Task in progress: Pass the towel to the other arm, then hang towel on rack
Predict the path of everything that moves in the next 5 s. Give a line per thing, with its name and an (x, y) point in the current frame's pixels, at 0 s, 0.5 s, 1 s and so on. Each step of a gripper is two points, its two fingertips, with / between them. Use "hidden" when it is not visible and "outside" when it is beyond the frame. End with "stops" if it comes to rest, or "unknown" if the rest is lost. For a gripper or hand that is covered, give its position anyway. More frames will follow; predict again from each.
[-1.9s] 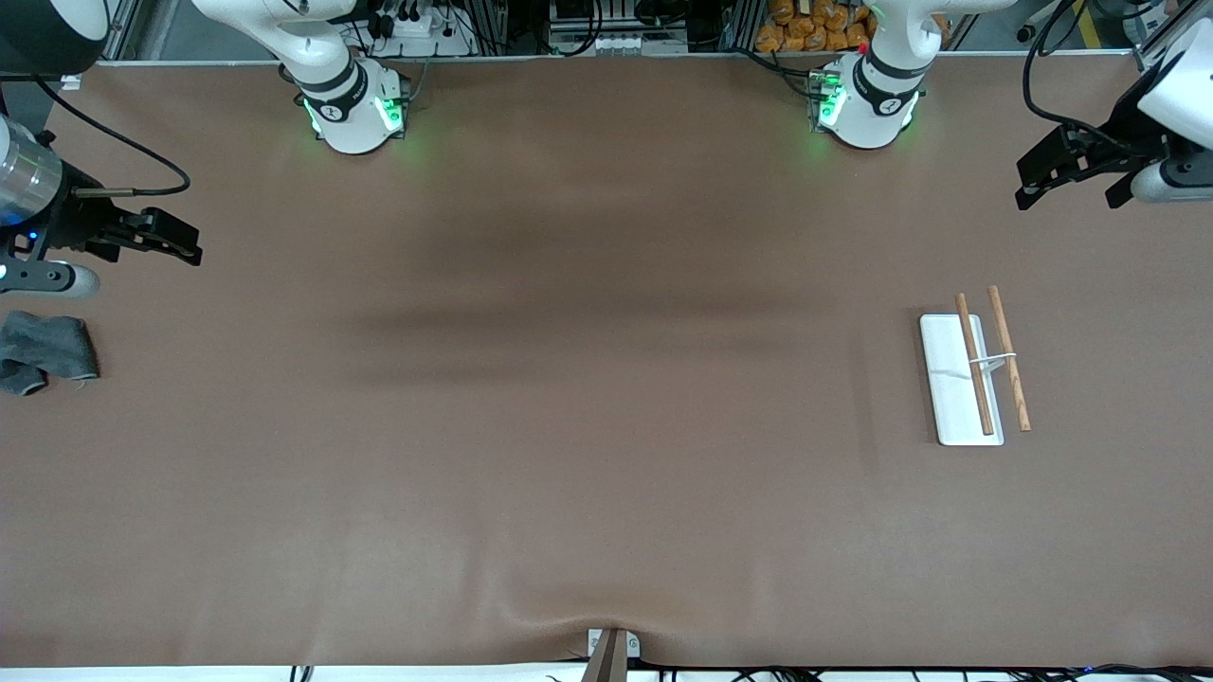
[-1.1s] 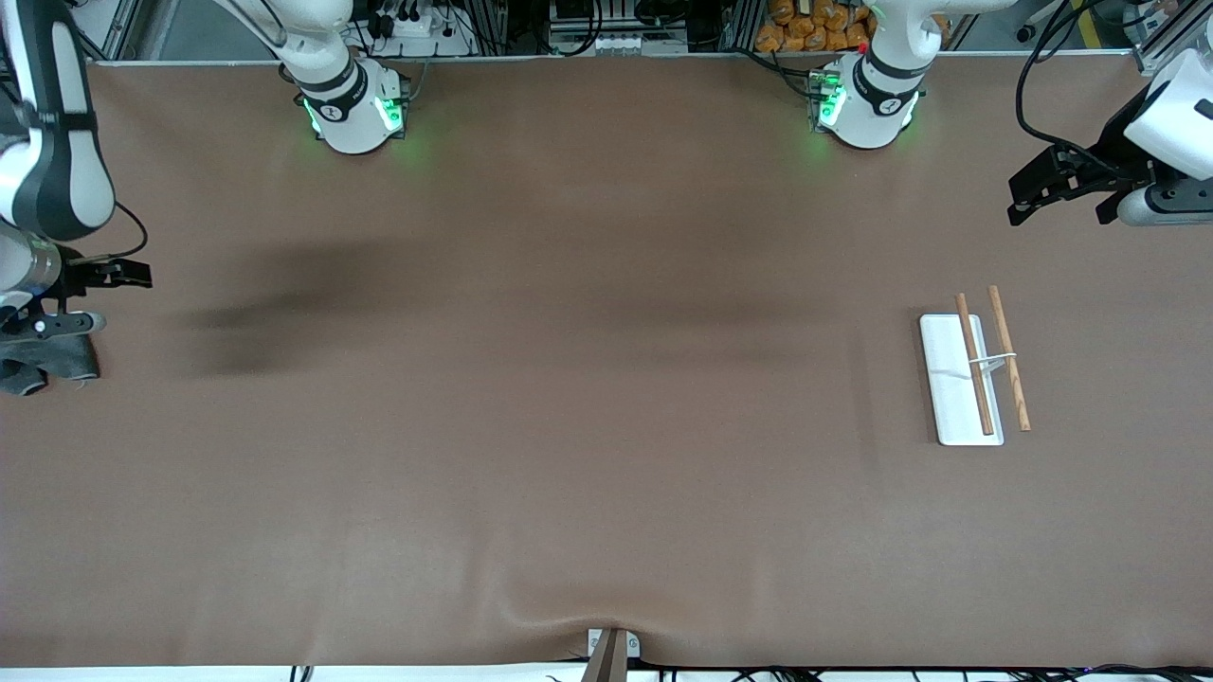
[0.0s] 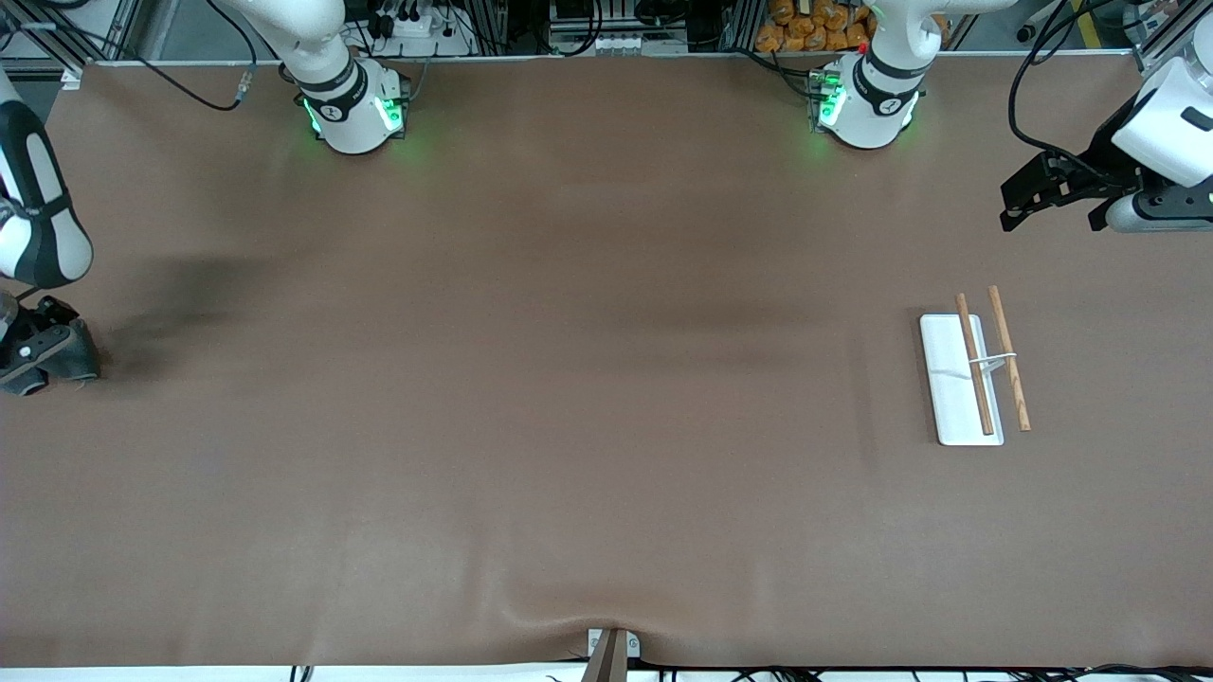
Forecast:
dark grey towel: (45, 350) (45, 350) (67, 354) (109, 343) (209, 325) (327, 310) (479, 316) (613, 329) (681, 346) (693, 345) (692, 346)
robot's left gripper: (1006, 226)/(1086, 225) (1004, 226)/(1084, 225) (1004, 226)/(1084, 226) (1003, 228)/(1083, 227) (1002, 231)/(1082, 230) (996, 247)/(1075, 247) (958, 279)/(1035, 282) (913, 321)/(985, 325) (850, 356)/(915, 357) (788, 402)/(835, 392) (738, 403)/(774, 382)
robot's right gripper: (4, 364)/(58, 331) (17, 370)/(48, 350) (55, 353)/(56, 352) (67, 324)/(69, 323) (167, 310)/(168, 310) (312, 291)/(313, 292) (480, 294)/(480, 295) (606, 310)/(606, 311) (684, 326)/(684, 328) stops

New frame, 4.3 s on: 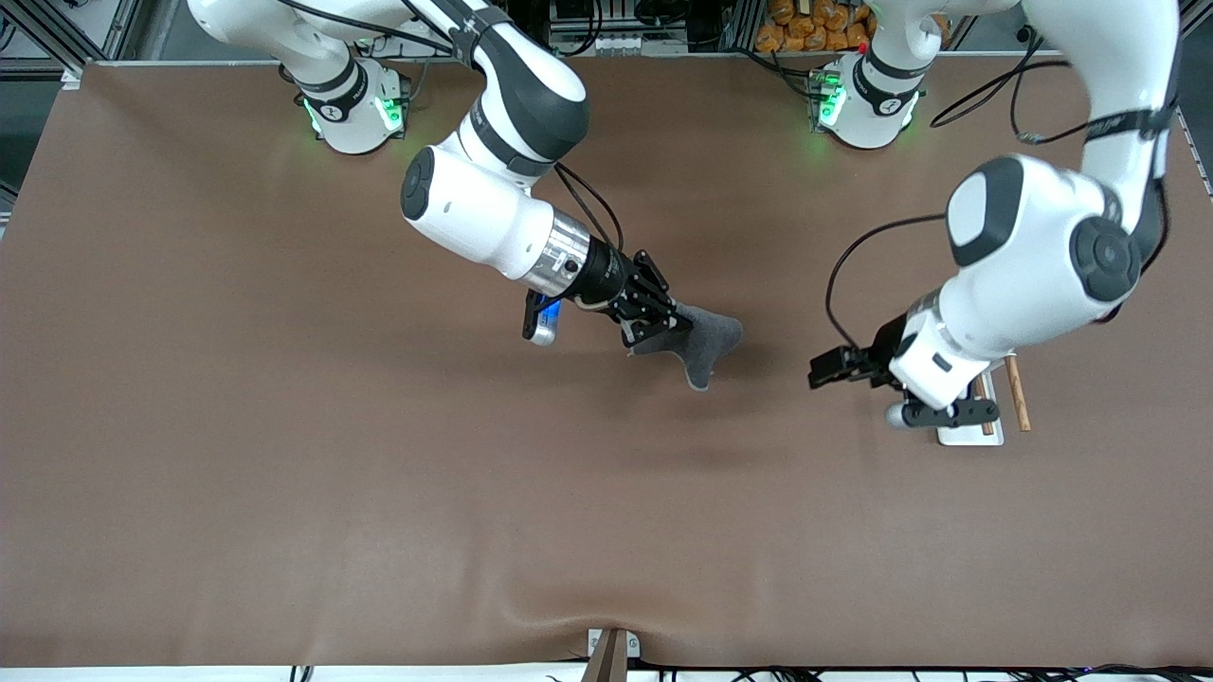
robot's left gripper: (811, 383)/(867, 381) (765, 406)/(806, 389) (717, 399)/(751, 375) (689, 393)/(720, 364) (676, 392)/(703, 357) (677, 379)/(704, 346) (677, 377)/(701, 348) (700, 383)/(722, 351) (696, 370)/(719, 339) (695, 361)/(718, 330) (690, 354)/(714, 324)

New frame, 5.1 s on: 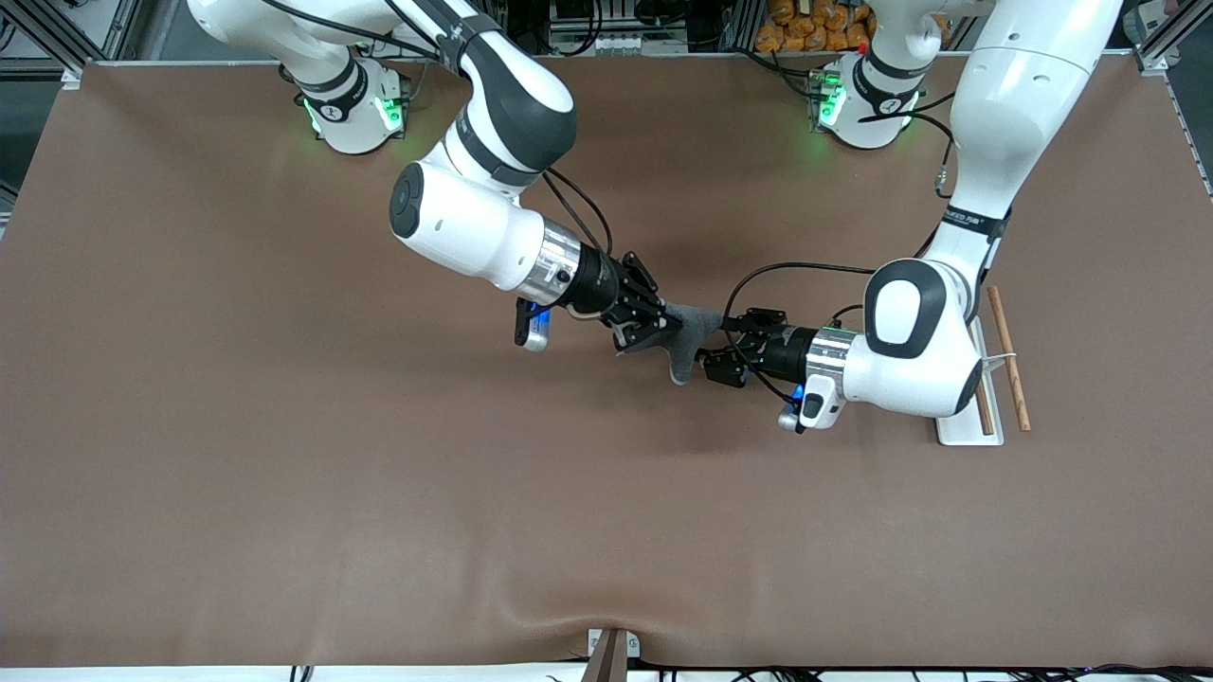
dark grey towel: (682, 337) (681, 336) (691, 339) (723, 349) (836, 389) (902, 383) (956, 369) (989, 362) (1002, 358) (1000, 359) (986, 361)
robot's left gripper: (688, 351)/(712, 322) (689, 342)/(706, 321) (696, 335)/(697, 334) (761, 355)/(762, 354) (856, 362)/(858, 361) (922, 357)/(924, 356) (994, 348)/(996, 348) (1043, 344)/(1045, 344) (1073, 345)/(1075, 345) (1072, 354)/(1073, 354) (1076, 355)/(1093, 359)
robot's right gripper: (677, 323)/(678, 325) (678, 321)/(678, 322) (678, 319)/(678, 320) (678, 320)/(678, 321) (669, 304)/(671, 336) (565, 258)/(583, 318) (405, 228)/(449, 276) (263, 254)/(322, 287) (141, 274)/(207, 280) (111, 251)/(185, 253) (84, 247)/(167, 246)

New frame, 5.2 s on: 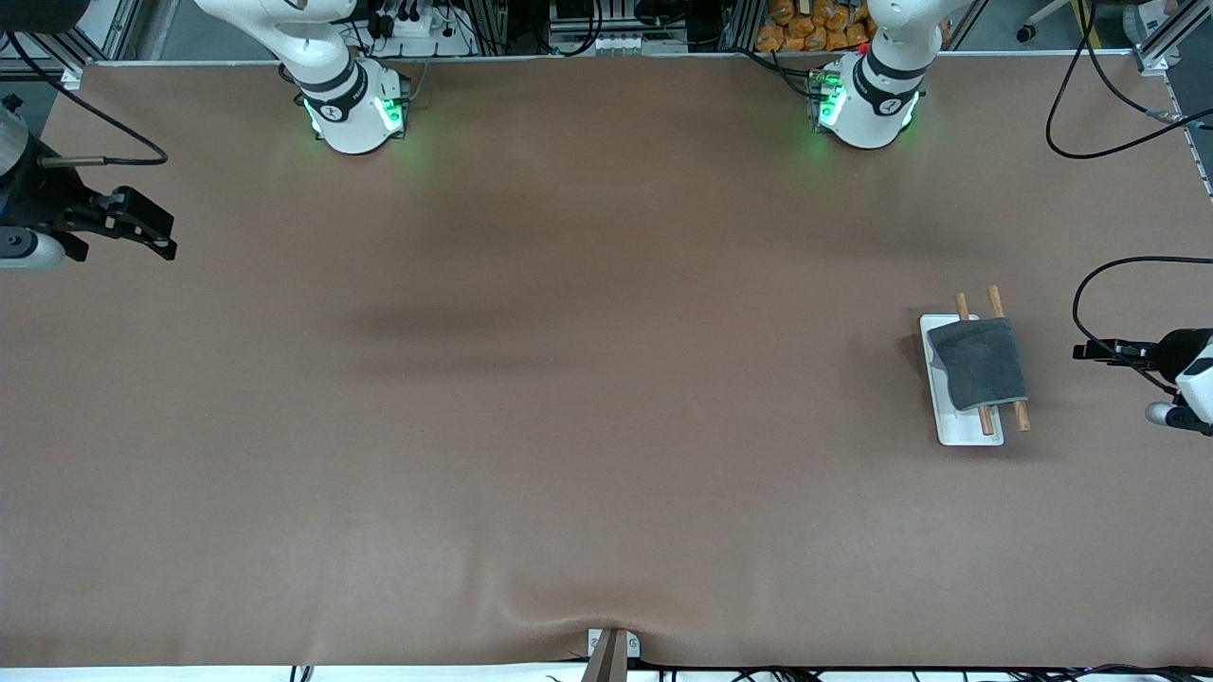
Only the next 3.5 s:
robot's left gripper: (1077, 354)/(1107, 359) (1082, 362)/(1138, 370) (1032, 363)/(1094, 357) (1048, 346)/(1123, 340) (1022, 306)/(1107, 304) (1018, 274)/(1102, 269) (1026, 249)/(1111, 241) (1025, 231)/(1106, 223)

